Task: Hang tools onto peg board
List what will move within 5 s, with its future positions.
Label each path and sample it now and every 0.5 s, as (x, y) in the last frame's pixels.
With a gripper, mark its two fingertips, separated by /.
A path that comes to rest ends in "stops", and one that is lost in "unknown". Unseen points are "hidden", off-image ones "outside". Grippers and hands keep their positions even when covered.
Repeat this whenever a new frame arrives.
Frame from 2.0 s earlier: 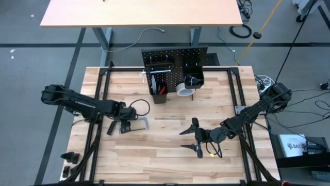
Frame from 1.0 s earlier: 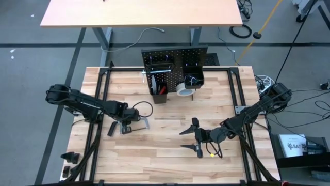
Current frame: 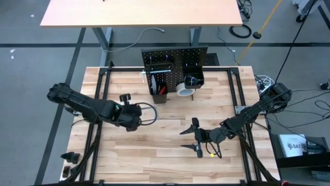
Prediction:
grey hacksaw with black handle: (135, 115) (145, 108) (152, 91) (156, 72) (156, 69) (156, 68) (158, 69) stops
robot's left gripper: (137, 109)/(137, 109) (146, 100)/(146, 100) (153, 84)/(153, 84) (155, 66)/(155, 66) (157, 62)/(157, 62) (157, 61)/(157, 61) (160, 64)/(160, 64) stops

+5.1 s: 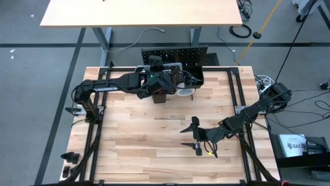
robot's right gripper: (181, 143)/(180, 133) (181, 143)/(180, 133) (181, 143)/(180, 133) (179, 144)/(178, 132) (190, 96)/(195, 85) (179, 77)/(185, 71) (178, 71)/(184, 66) (179, 68)/(184, 64) (178, 68)/(181, 65) (180, 66)/(181, 64) (181, 65)/(181, 65)

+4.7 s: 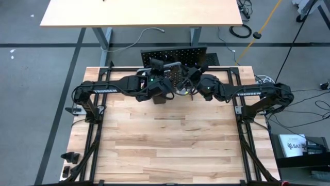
robot's left gripper: (162, 67)/(162, 69) (162, 67)/(162, 70) (156, 67)/(156, 70) (135, 69)/(137, 73) (134, 75)/(136, 79) (132, 74)/(134, 77) (132, 74)/(134, 78) (133, 74)/(134, 78) (137, 82)/(138, 85) (136, 95)/(137, 99) (131, 106)/(133, 110)
robot's right gripper: (181, 65)/(181, 65) (181, 65)/(181, 65) (181, 65)/(181, 65) (181, 65)/(181, 65) (181, 65)/(181, 65) (180, 68)/(183, 65) (178, 70)/(182, 66) (181, 70)/(186, 65) (185, 80)/(189, 74) (193, 99)/(194, 92) (200, 112)/(200, 105)

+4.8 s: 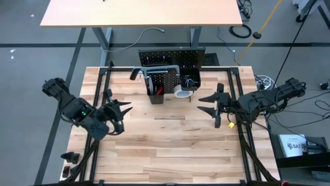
robot's left gripper: (132, 102)/(133, 106) (133, 111)/(134, 114) (133, 114)/(134, 117) (134, 107)/(134, 111) (134, 103)/(135, 106) (127, 98)/(128, 101) (127, 101)/(128, 103) (129, 103)/(130, 106) (129, 103)/(129, 105) (131, 105)/(131, 108) (131, 110)/(131, 113)
robot's right gripper: (197, 107)/(198, 100) (202, 118)/(202, 112) (203, 123)/(203, 117) (204, 117)/(204, 111) (202, 113)/(202, 108) (205, 106)/(205, 101) (207, 109)/(208, 104) stops

